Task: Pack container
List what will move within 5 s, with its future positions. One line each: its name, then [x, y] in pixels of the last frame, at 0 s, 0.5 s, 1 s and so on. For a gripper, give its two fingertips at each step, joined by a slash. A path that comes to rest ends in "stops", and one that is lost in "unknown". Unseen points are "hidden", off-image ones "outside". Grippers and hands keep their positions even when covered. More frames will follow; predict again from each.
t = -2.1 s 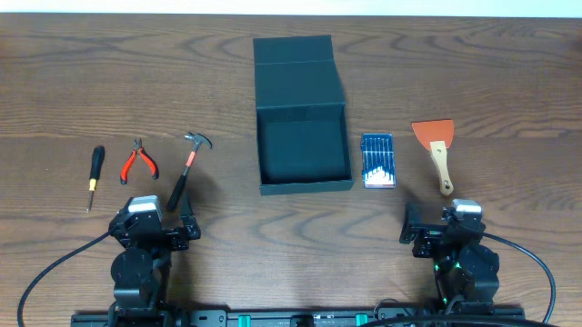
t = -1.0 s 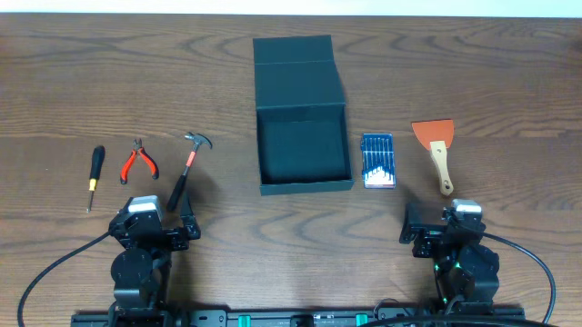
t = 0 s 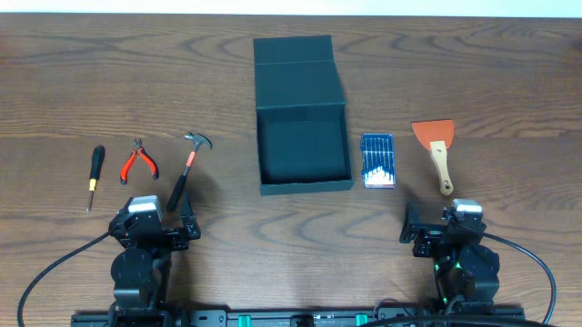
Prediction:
orange scraper with wooden handle: [435, 154] [435, 154] [435, 154] [435, 154] [435, 154] [435, 154] [435, 154] [431, 140] [403, 74] [353, 97] [304, 120]
left gripper: [125, 202]/[186, 193] [118, 180]/[183, 172] [110, 156]/[180, 149] [102, 133]/[176, 125] stops
right gripper: [408, 204]/[468, 207] [413, 174]/[476, 176] [417, 141]/[485, 142] [422, 109]/[493, 109] [420, 129]/[479, 128] [420, 146]/[465, 144] [426, 149]/[455, 147] [428, 134]/[442, 133] [403, 71]/[417, 67] [354, 90]/[361, 96] [305, 110]/[305, 125]

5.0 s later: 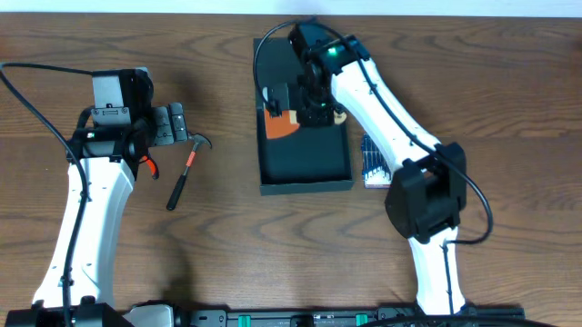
orange scraper with wooden handle: [304, 120] [300, 138] [298, 139] [299, 141] stops
blue precision screwdriver set: [378, 161] [378, 161] [378, 161] [378, 161] [378, 161] [378, 161] [378, 161] [378, 161] [379, 159] [384, 147] [378, 128]
right gripper: [305, 110]/[305, 125] [306, 128]/[307, 142] [306, 129]/[306, 143] [309, 130]/[310, 149] [312, 131]/[313, 155] [344, 122]/[361, 115] [372, 120]/[409, 87] [364, 137]/[408, 122] [360, 149]/[407, 149] [366, 139]/[406, 139] [362, 124]/[395, 120]

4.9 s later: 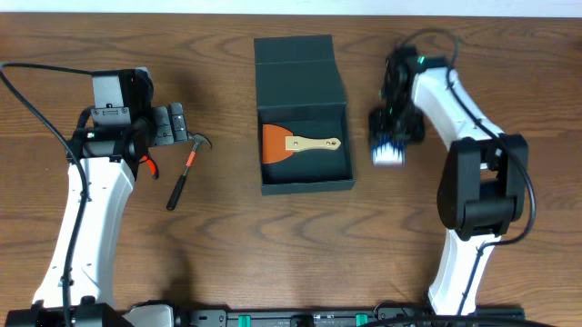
blue precision screwdriver set: [387, 138] [338, 85] [308, 142] [303, 152] [297, 163] [294, 168] stops
left gripper: [102, 134]/[177, 127] [102, 134]/[177, 127] [102, 134]/[177, 127] [102, 134]/[177, 127] [102, 134]/[177, 127] [102, 134]/[177, 127] [102, 134]/[177, 127] [102, 134]/[177, 127] [112, 137]/[187, 129] [158, 146]/[204, 155] [172, 150]/[207, 161]
right gripper: [371, 132]/[406, 132] [326, 93]/[351, 74] [314, 157]/[314, 126] [310, 166]/[309, 136] [307, 175]/[304, 147] [305, 179]/[302, 152] [307, 165]/[306, 132] [311, 130]/[313, 86] [395, 87]/[443, 83] [415, 80]/[473, 86] [414, 83]/[472, 88]

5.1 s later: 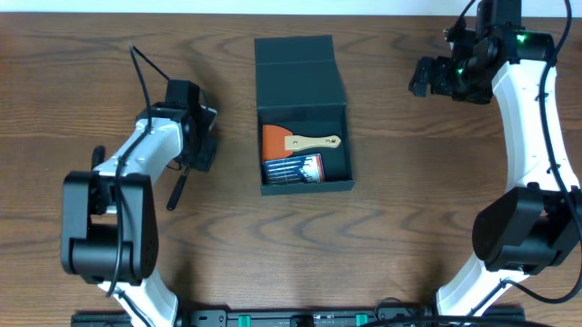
small claw hammer: [188, 170] [188, 170] [186, 166] hidden hidden hidden hidden hidden hidden [306, 166] [306, 166]
left gripper: [173, 151]/[207, 162] [186, 154]/[198, 159] [186, 152]/[196, 156] [245, 126]/[249, 136] [296, 137]/[296, 147] [311, 151]/[310, 162] [316, 155]/[314, 169] [320, 155]/[317, 178] [320, 153]/[317, 179] [214, 99]/[255, 122] [130, 132]/[176, 136]

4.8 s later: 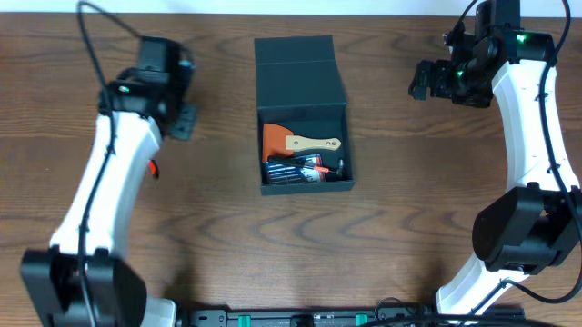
red-handled pliers: [139, 162] [139, 162] [139, 162] [144, 159] [139, 158] [144, 162] hidden hidden hidden [319, 136] [319, 136]
left gripper: [136, 118]/[185, 128] [121, 152]/[163, 148] [129, 157]/[166, 151] [132, 156]/[160, 147] [129, 155]/[150, 148] [147, 148]/[165, 144] [217, 111]/[232, 118] [291, 121]/[298, 136] [323, 128]/[325, 147] [317, 116]/[320, 140] [177, 111]/[203, 124]

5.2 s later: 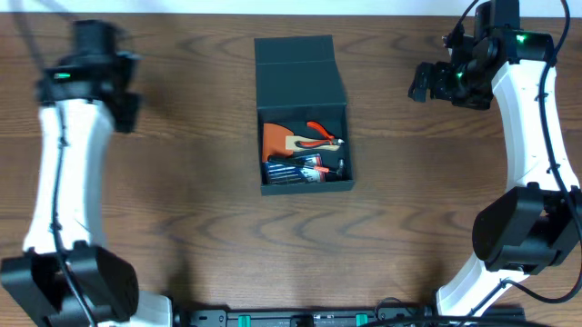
black and yellow screwdriver: hidden [96, 176] [96, 176] [99, 177] hidden hidden hidden hidden [296, 131] stops
left gripper: [86, 114]/[127, 118] [80, 146]/[107, 149] [86, 158]/[104, 160] [95, 161]/[106, 162] [165, 135]/[174, 140] [255, 124]/[260, 132] [313, 133]/[310, 144] [278, 112]/[284, 124] [195, 71]/[223, 82] [214, 77]/[230, 86] [233, 84]/[237, 89]
right gripper: [414, 89]/[472, 94] [414, 88]/[472, 93] [416, 89]/[473, 93] [416, 88]/[473, 93] [417, 87]/[473, 91] [417, 85]/[473, 90] [417, 84]/[473, 90] [419, 82]/[462, 87] [424, 76]/[435, 80] [391, 82]/[398, 86] [359, 88]/[361, 92]

